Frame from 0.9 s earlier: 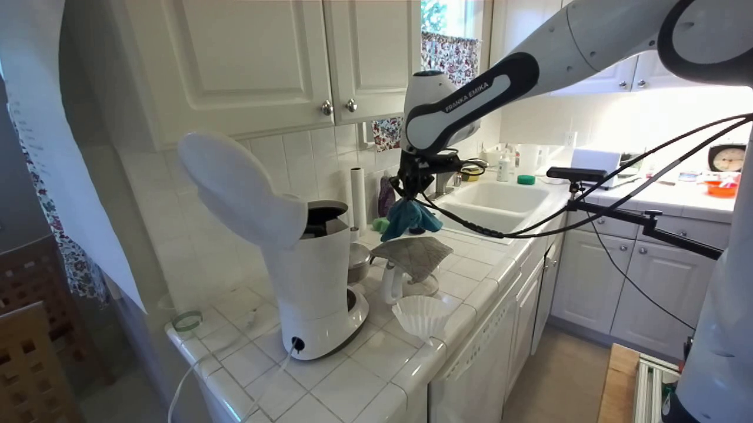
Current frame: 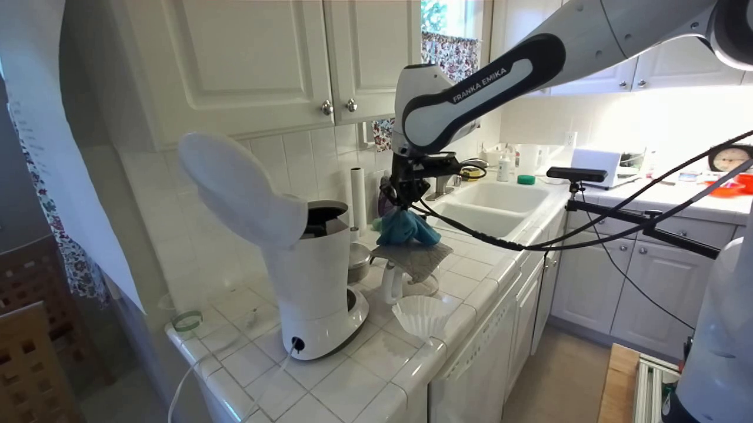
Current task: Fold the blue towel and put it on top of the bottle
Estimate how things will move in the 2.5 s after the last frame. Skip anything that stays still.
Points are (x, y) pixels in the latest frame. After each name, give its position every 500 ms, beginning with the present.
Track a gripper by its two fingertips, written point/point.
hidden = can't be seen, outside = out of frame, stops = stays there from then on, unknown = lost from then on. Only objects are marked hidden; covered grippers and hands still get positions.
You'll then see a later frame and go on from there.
blue towel: (407, 230) (407, 243) stops
gripper: (403, 215)/(400, 215) (409, 217)/(400, 218) (418, 211)/(393, 214) (436, 206)/(406, 214) (448, 195)/(424, 206) (456, 192)/(436, 203)

